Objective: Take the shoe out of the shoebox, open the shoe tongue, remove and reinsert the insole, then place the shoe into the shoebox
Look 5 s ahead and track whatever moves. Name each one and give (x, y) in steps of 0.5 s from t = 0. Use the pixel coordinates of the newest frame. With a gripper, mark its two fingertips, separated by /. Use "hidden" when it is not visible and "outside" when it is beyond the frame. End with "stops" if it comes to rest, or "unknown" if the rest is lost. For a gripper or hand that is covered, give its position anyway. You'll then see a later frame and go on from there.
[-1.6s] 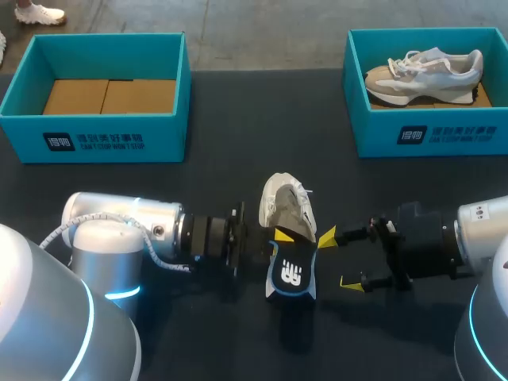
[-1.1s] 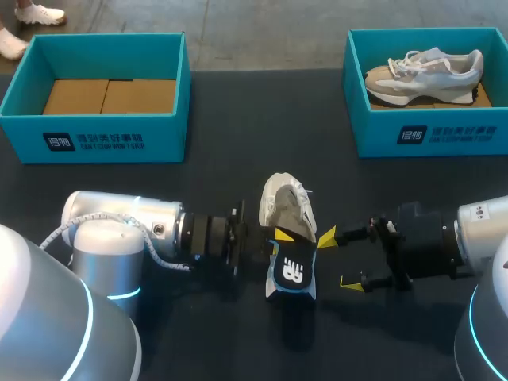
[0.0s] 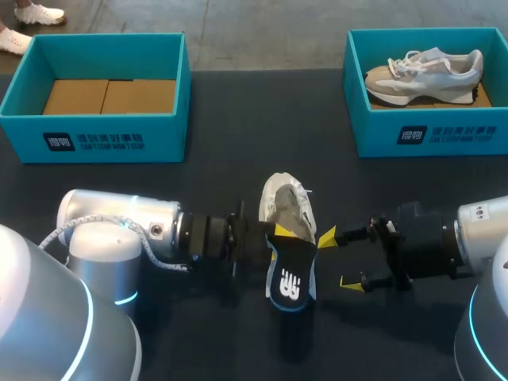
black insole with white logo: (292, 259) (292, 259) (293, 259) (294, 257) (294, 254) (293, 251) (291, 248) (291, 246) (291, 244) stops
robot's left gripper: (293, 237)/(291, 249) (290, 239)/(289, 251) (292, 241)/(290, 252) (293, 248)/(293, 251) (293, 250)/(293, 253) (292, 249)/(291, 252) (289, 248)/(289, 250) (288, 247)/(288, 249) stops

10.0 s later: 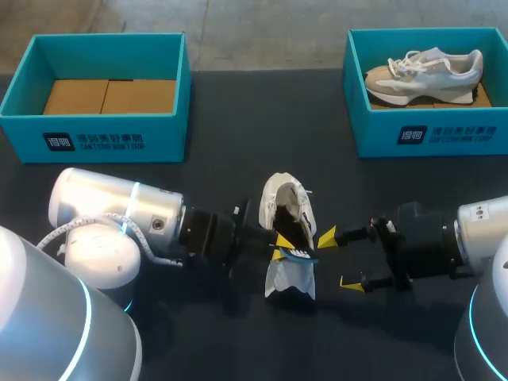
robot's left gripper: (293, 249)/(292, 251) (291, 249)/(290, 251) (289, 243)/(289, 245) (292, 239)/(290, 246) (296, 239)/(293, 252) (292, 248)/(292, 251) (290, 246)/(289, 249) (290, 241)/(290, 243) (291, 240)/(290, 242) (296, 236)/(293, 248) (293, 247)/(293, 249)

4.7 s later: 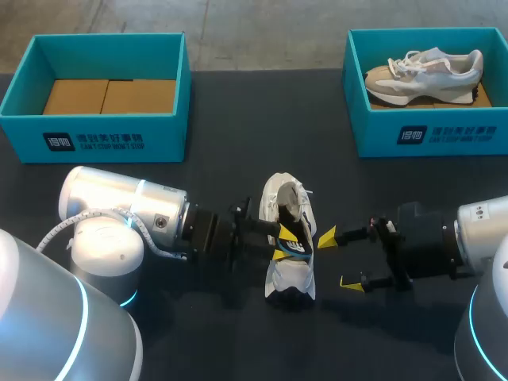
robot's left gripper: (296, 241)/(293, 251) (292, 247)/(291, 249) (290, 243)/(289, 245) (294, 239)/(292, 246) (296, 240)/(292, 251) (288, 247)/(287, 249) (291, 246)/(291, 248) (292, 237)/(286, 255) (281, 231)/(274, 249) (279, 217)/(270, 233) (280, 214)/(267, 227)
robot's right gripper: (320, 246)/(340, 280) (320, 246)/(340, 280) (320, 246)/(340, 280) (320, 246)/(340, 280) (320, 246)/(340, 280) (320, 246)/(340, 280) (320, 246)/(340, 280) (320, 246)/(340, 280) (320, 246)/(340, 280) (320, 245)/(341, 277) (336, 240)/(358, 271)

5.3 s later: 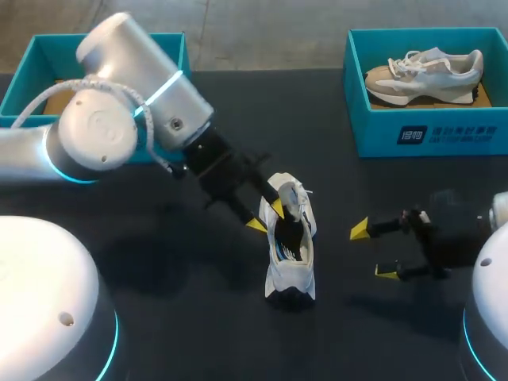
robot's left gripper: (281, 216)/(267, 227) (277, 226)/(276, 226) (275, 225)/(274, 225) (278, 226)/(277, 227) (285, 230)/(285, 230) (281, 236)/(280, 236) (278, 244)/(277, 244) (281, 247)/(281, 247) (278, 252)/(277, 252) (278, 257)/(278, 257) (278, 264)/(277, 264)
robot's right gripper: (353, 237)/(375, 268) (380, 239)/(403, 271) (394, 239)/(417, 271) (395, 239)/(418, 271) (413, 245)/(440, 276) (422, 245)/(449, 278) stops

